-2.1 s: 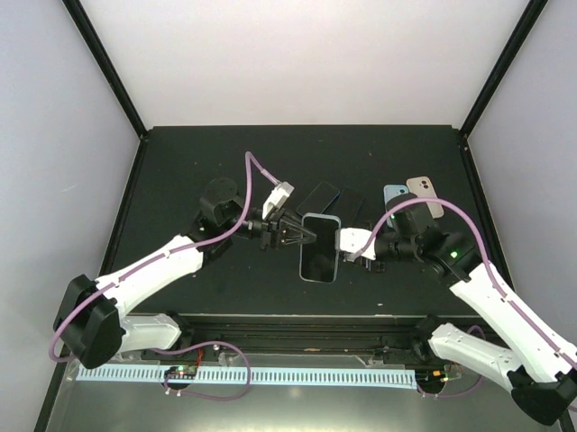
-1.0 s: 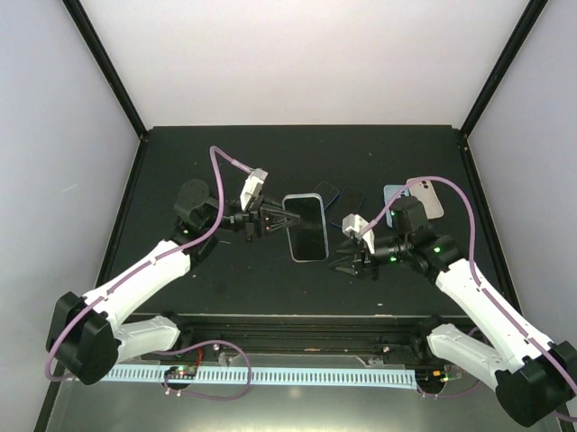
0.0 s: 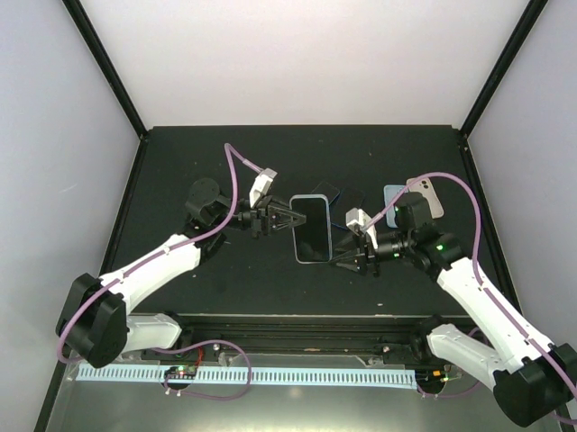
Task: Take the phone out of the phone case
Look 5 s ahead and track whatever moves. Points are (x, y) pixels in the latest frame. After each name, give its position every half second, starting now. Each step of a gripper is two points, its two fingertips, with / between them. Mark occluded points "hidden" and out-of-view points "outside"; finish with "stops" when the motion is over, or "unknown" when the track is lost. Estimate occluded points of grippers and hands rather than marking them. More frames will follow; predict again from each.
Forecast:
teal phone with black screen: (311, 229) (313, 234) (313, 236) (313, 235) (317, 234) (320, 231) (322, 236) (326, 238) (331, 237) (342, 219) (348, 214)
clear phone case with white ring: (311, 229) (313, 234) (313, 236) (313, 235) (317, 234) (320, 231) (322, 236) (326, 238) (331, 237) (342, 219) (348, 214)
left gripper: (307, 217)/(306, 220) (309, 222)/(307, 225) (309, 225)/(307, 228) (309, 224)/(308, 228) (313, 224)/(312, 228) (316, 222)/(314, 226) (317, 227)/(315, 230) (322, 226)/(321, 230) (309, 202)/(301, 212) (318, 221)/(318, 228) (334, 230)/(342, 235)
right gripper: (334, 248)/(329, 262) (334, 250)/(330, 267) (334, 250)/(329, 269) (333, 249)/(329, 265) (337, 244)/(334, 258) (340, 238)/(337, 250) (343, 235)/(341, 251) (343, 239)/(343, 249) (344, 244)/(343, 251) (352, 230)/(350, 237) (356, 223)/(354, 230)

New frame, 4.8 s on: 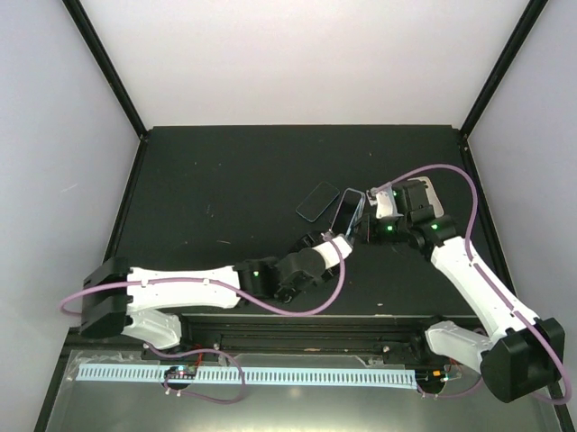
teal phone with black screen: (347, 213) (349, 215) (351, 218) (346, 216) (314, 199) (283, 203) (280, 202) (284, 194) stops
clear phone case with white ring: (348, 213) (348, 214) (346, 212) (345, 209) (361, 204) (371, 204) (372, 204) (374, 203) (378, 200) (381, 201) (378, 192)
left gripper: (333, 229)/(341, 234) (336, 232)/(344, 236) (336, 235)/(342, 238) (331, 230)/(337, 233) (301, 214)/(306, 216) (275, 212)/(279, 214) (276, 206)/(281, 208) (285, 196)/(289, 199) (284, 200)/(290, 201) (280, 199)/(295, 193) (291, 193)/(284, 185)
right gripper: (356, 223)/(354, 229) (357, 224)/(354, 230) (354, 222)/(352, 228) (355, 219)/(353, 226) (364, 215)/(363, 221) (373, 215)/(371, 221) (375, 216)/(373, 221) (377, 214)/(375, 220) (380, 213)/(378, 218) (384, 213)/(381, 219) (382, 203)/(379, 209)

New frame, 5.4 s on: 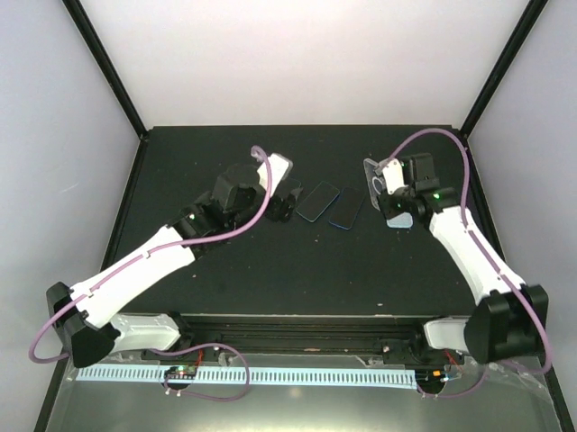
clear phone case with white ring: (375, 185) (381, 184) (385, 190) (376, 211) (376, 218) stops
left gripper: (300, 189)/(275, 179) (289, 193)/(268, 183) (287, 190)/(265, 181) (287, 190)/(265, 181) (288, 190)/(266, 181) (288, 190)/(266, 181) (287, 190)/(265, 181) (279, 187)/(255, 177) (254, 196)/(222, 187) (237, 195)/(196, 186) (236, 191)/(192, 181)
right gripper: (380, 195)/(377, 201) (381, 185)/(381, 191) (386, 189)/(386, 196) (383, 212)/(382, 219) (383, 218)/(382, 225) (385, 210)/(387, 221) (396, 194)/(398, 206) (401, 190)/(405, 210) (401, 194)/(404, 222) (411, 188)/(409, 222) (408, 189)/(408, 224)

